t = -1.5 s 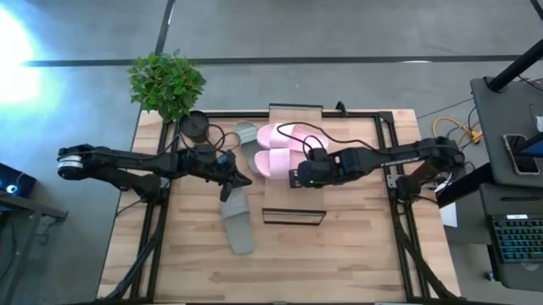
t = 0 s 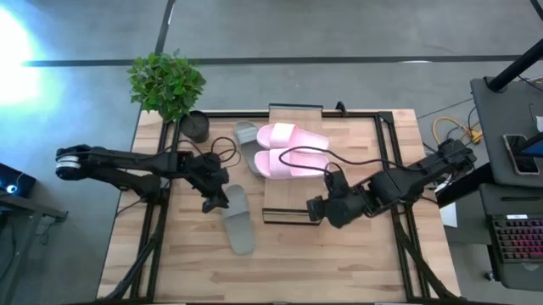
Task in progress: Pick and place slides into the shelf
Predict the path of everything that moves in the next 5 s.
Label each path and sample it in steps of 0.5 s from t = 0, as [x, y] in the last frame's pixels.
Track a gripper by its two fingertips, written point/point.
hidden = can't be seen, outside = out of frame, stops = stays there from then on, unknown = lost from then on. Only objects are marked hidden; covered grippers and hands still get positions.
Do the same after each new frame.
gray slide sandal: [238, 219] [238, 219] [238, 219] [237, 221] [236, 224] [237, 232] [238, 238] [242, 244] [244, 250] [243, 254] [241, 239]
robot's left gripper: [229, 201]/[229, 206] [231, 202]/[232, 205] [234, 192]/[234, 196] [232, 197]/[233, 200] [231, 204]/[230, 206] [228, 214]/[228, 218] [233, 218]/[232, 222] [225, 229]/[223, 232] [236, 232]/[234, 236] [234, 239]/[234, 240] [227, 227]/[227, 227]
robot's right gripper: [310, 205]/[318, 203] [313, 212]/[323, 209] [313, 212]/[324, 209] [316, 210]/[327, 208] [319, 209]/[330, 206] stops

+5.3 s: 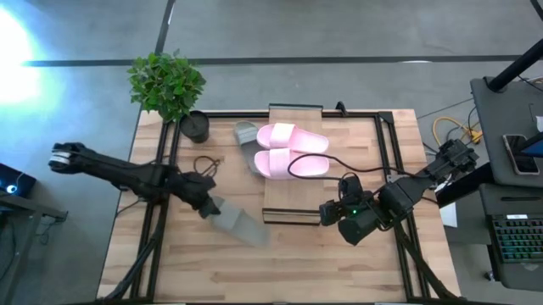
gray slide sandal: [237, 221] [225, 198] [237, 187] [256, 189] [270, 191] [275, 192] stops
robot's left gripper: [220, 212]/[220, 212] [207, 191]/[207, 191] [219, 187]/[219, 187] [244, 191]/[244, 191] [259, 186]/[260, 186] [260, 190]/[264, 192] [235, 171]/[241, 175] [239, 161]/[239, 162] [233, 143]/[233, 143] [237, 132]/[237, 132] [235, 124]/[235, 124]

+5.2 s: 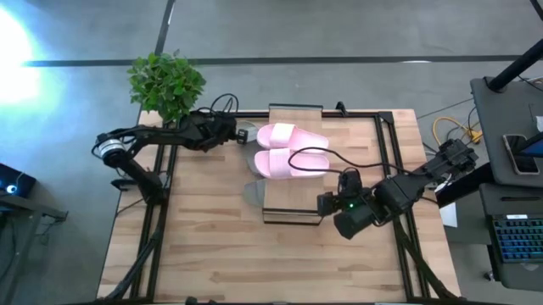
potted green plant: [171, 92] [179, 93] [190, 101] [179, 95] [169, 89] stops
robot's left gripper: [234, 128]/[234, 128] [234, 128]/[234, 128] [238, 134]/[238, 134] [236, 127]/[236, 127] [234, 130]/[235, 130] [238, 134]/[238, 134] [239, 132]/[239, 132] [239, 136]/[239, 136] [239, 130]/[239, 130] [242, 130]/[242, 130] [243, 140]/[243, 140]

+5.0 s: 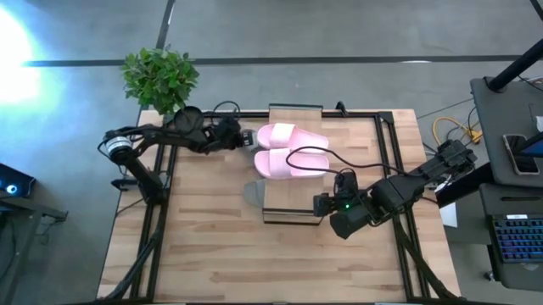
gray slide sandal: [261, 151] [266, 155] [267, 154] [272, 154] [270, 155] [268, 156] [268, 156] [272, 156] [279, 156] [282, 156] [285, 156]
robot's left gripper: [243, 140]/[243, 140] [245, 152]/[245, 152] [238, 138]/[238, 138] [249, 149]/[249, 149] [254, 152]/[254, 152] [236, 149]/[236, 149] [239, 151]/[239, 151] [241, 154]/[241, 154] [251, 154]/[251, 154] [246, 156]/[246, 156] [234, 183]/[234, 183]

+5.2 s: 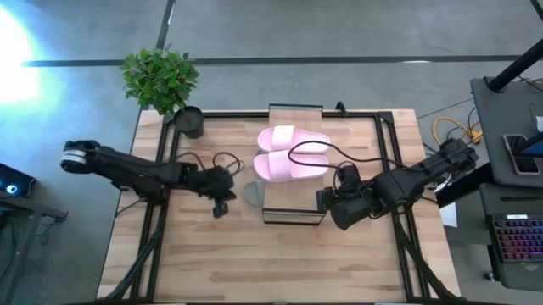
gray slide sandal: [277, 193] [280, 192] [290, 185] stops
robot's left gripper: [236, 196]/[236, 196] [250, 202]/[250, 202] [260, 190]/[260, 190] [246, 189]/[246, 189] [249, 159]/[249, 159] [255, 155]/[255, 155] [259, 159]/[259, 159] [245, 166]/[245, 166] [243, 170]/[243, 170] [243, 173]/[243, 173] [244, 176]/[244, 176]
robot's right gripper: [322, 193]/[334, 191] [322, 196]/[334, 193] [321, 196]/[333, 194] [324, 201]/[335, 199] [334, 204]/[345, 204] [333, 205]/[345, 205] [335, 204]/[346, 204] [344, 215]/[356, 215] [351, 235]/[351, 235] [340, 217]/[340, 217] [334, 198]/[334, 198]

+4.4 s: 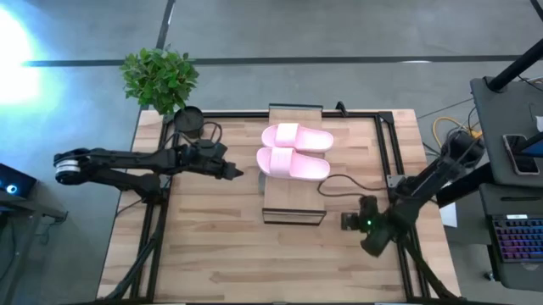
robot's left gripper: [242, 172]/[242, 172] [244, 177]/[244, 177] [244, 176]/[244, 176] [244, 176]/[244, 176] [244, 177]/[244, 177] [237, 200]/[237, 200] [253, 196]/[253, 196] [258, 187]/[258, 187] [260, 185]/[260, 185] [252, 171]/[252, 171] [246, 169]/[246, 169]
robot's right gripper: [346, 221]/[346, 221] [334, 195]/[334, 196] [328, 199]/[328, 199] [320, 205]/[320, 205] [318, 189]/[318, 190] [328, 186]/[329, 187] [328, 186]/[328, 186] [326, 187]/[326, 187] [326, 189]/[326, 189] [333, 180]/[333, 180] [339, 175]/[339, 175]

